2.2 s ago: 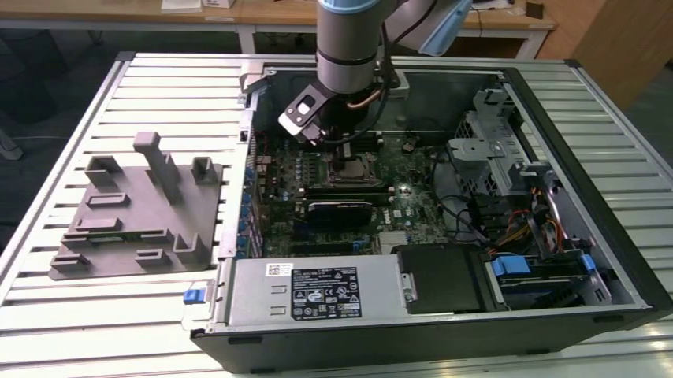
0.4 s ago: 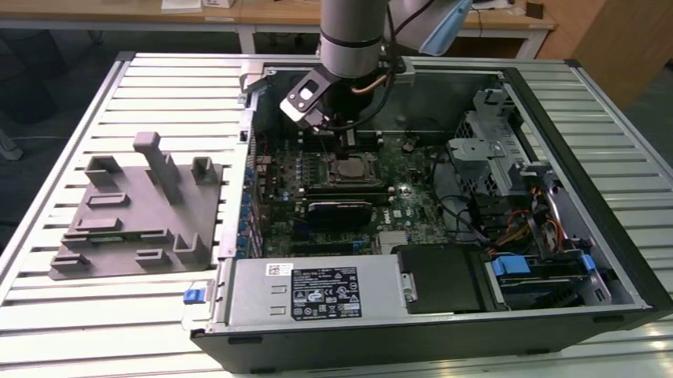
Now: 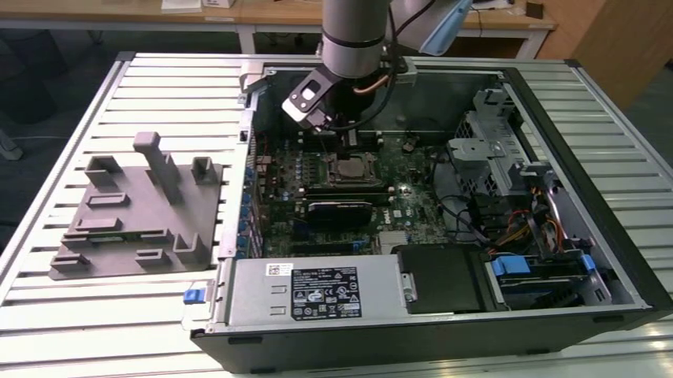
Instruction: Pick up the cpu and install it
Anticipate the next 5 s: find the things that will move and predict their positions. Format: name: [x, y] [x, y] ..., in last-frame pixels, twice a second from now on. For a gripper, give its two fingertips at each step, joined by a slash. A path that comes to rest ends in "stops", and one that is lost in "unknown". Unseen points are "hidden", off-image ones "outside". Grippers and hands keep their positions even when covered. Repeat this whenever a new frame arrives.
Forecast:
gripper: [343, 169]/[343, 169] [345, 169]/[345, 169] [348, 169]/[348, 169] [348, 169]/[348, 169] [348, 167]/[348, 167] [349, 163]/[349, 163] [350, 158]/[350, 158] [351, 152]/[351, 152] stops

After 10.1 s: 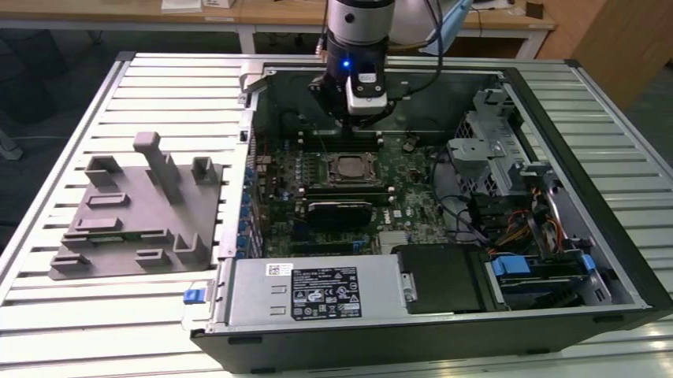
gripper: [348, 151]/[347, 151] [347, 151]/[347, 151] [347, 151]/[347, 151] [347, 152]/[347, 151] [347, 152]/[346, 152] [346, 152]/[346, 152] [335, 153]/[335, 153] [326, 153]/[325, 153] [319, 152]/[318, 152] [315, 152]/[314, 152] [312, 148]/[312, 148]

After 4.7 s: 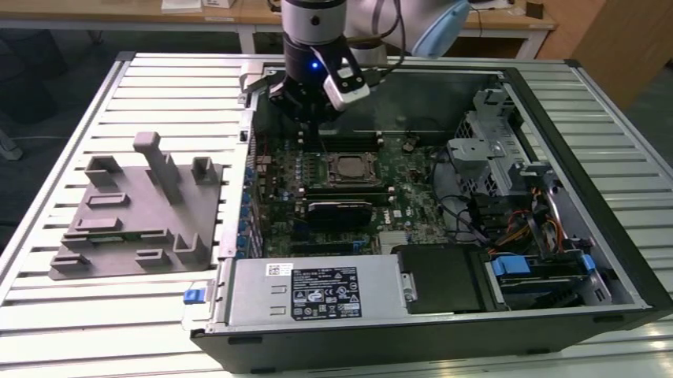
metal CPU socket lever: [321, 141] [321, 141] [321, 141] [321, 141] [323, 140] [328, 139] [338, 142] [346, 146] stops
gripper: [314, 150]/[313, 150] [311, 147]/[310, 147] [310, 144]/[309, 144] [309, 142]/[309, 142] [313, 142]/[313, 142] [323, 141]/[322, 141] [332, 142]/[331, 142] [332, 141]/[331, 141] [333, 141]/[332, 141] [335, 143]/[335, 143] [337, 146]/[337, 146]

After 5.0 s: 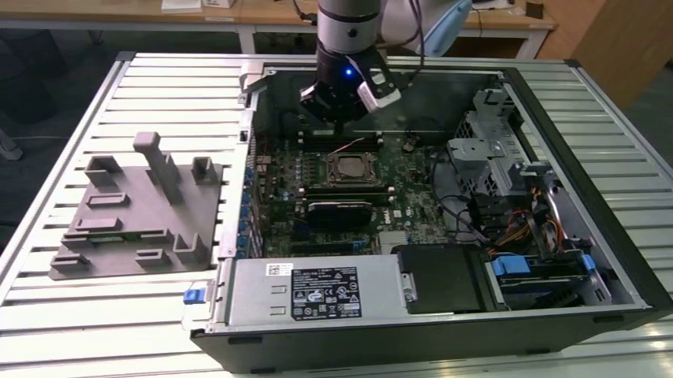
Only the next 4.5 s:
gripper: [337, 146]/[337, 146] [341, 147]/[340, 147] [343, 148]/[343, 148] [346, 150]/[345, 150] [346, 150]/[346, 150] [348, 150]/[348, 150] [350, 150]/[350, 150] [352, 151]/[352, 151] stops

